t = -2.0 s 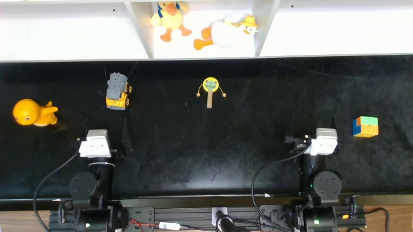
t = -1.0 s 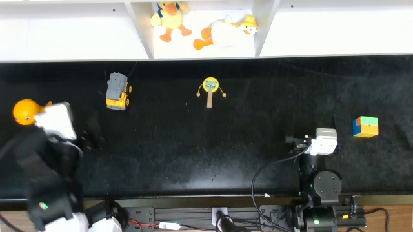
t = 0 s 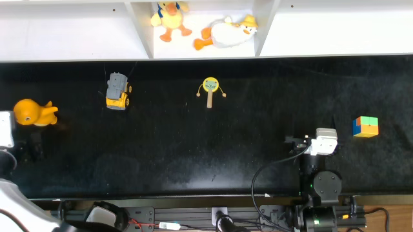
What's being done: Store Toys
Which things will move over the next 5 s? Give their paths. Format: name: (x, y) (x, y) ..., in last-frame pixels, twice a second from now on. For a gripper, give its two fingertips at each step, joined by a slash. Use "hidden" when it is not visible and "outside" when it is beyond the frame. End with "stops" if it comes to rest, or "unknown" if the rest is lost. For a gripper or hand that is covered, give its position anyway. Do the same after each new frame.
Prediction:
orange dinosaur toy: (34, 113) (34, 113) (35, 109) (40, 92) (29, 60) (28, 45) (34, 40) (35, 38) stops
robot's left gripper: (6, 134)/(44, 130) (13, 120)/(46, 119) (24, 115)/(31, 115) (33, 91)/(36, 90) (15, 56)/(19, 55) (23, 51)/(27, 50) (26, 44)/(31, 43) (27, 43)/(32, 42) (31, 38)/(38, 37) (19, 41)/(54, 33) (27, 65)/(63, 57)

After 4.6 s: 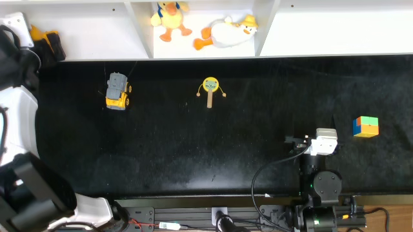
grey and yellow toy truck: (118, 92) (118, 92) (118, 92) (118, 91) (118, 98) (112, 91) (109, 65) (111, 37) stops
robot's left gripper: (22, 45)/(56, 37) (38, 80)/(72, 71) (102, 97)/(133, 98) (106, 94)/(131, 95) (110, 95)/(124, 96) (103, 102)/(118, 103) (98, 57)/(113, 57) (93, 38)/(123, 39) (85, 80)/(120, 80) (79, 111)/(117, 110) (86, 121)/(121, 118)

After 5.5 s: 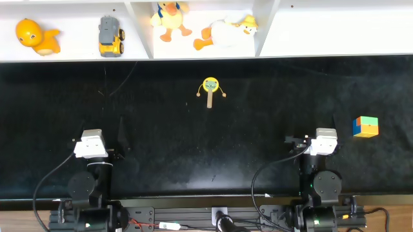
yellow rattle drum: (210, 90) (210, 90) (210, 90) (210, 90) hidden hidden hidden (308, 66) (295, 51) (279, 32) (281, 31)
robot's right gripper: (294, 114)/(332, 116) (290, 124)/(325, 121) (244, 111)/(277, 111) (199, 109)/(230, 109) (198, 104)/(227, 105) (210, 101)/(215, 101) (251, 114)/(254, 115) (307, 93)/(311, 94) (295, 44)/(299, 44) (278, 43)/(284, 42) (275, 68)/(308, 63)

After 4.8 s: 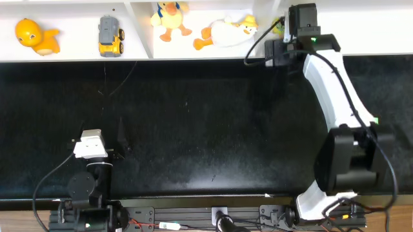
multicoloured puzzle cube: (365, 127) (365, 127) (365, 127) (365, 127) (365, 127) (365, 127) (365, 127) (364, 102) (364, 68) (364, 38) (357, 30)
robot's right gripper: (272, 54)/(303, 50) (296, 110)/(331, 109) (297, 117)/(333, 116) (349, 121)/(388, 124) (359, 131)/(393, 129) (355, 130)/(386, 129) (358, 130)/(374, 132) (356, 109)/(373, 111) (363, 61)/(381, 63) (357, 37)/(374, 38) (346, 44)/(379, 47)

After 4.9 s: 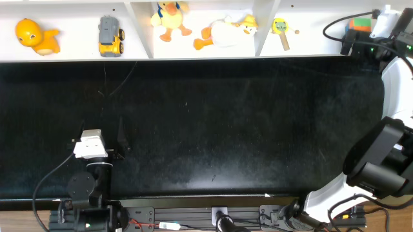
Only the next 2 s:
robot's right gripper: (345, 41)/(378, 44) (317, 82)/(353, 84) (284, 114)/(320, 110) (293, 115)/(331, 115) (293, 115)/(331, 115)

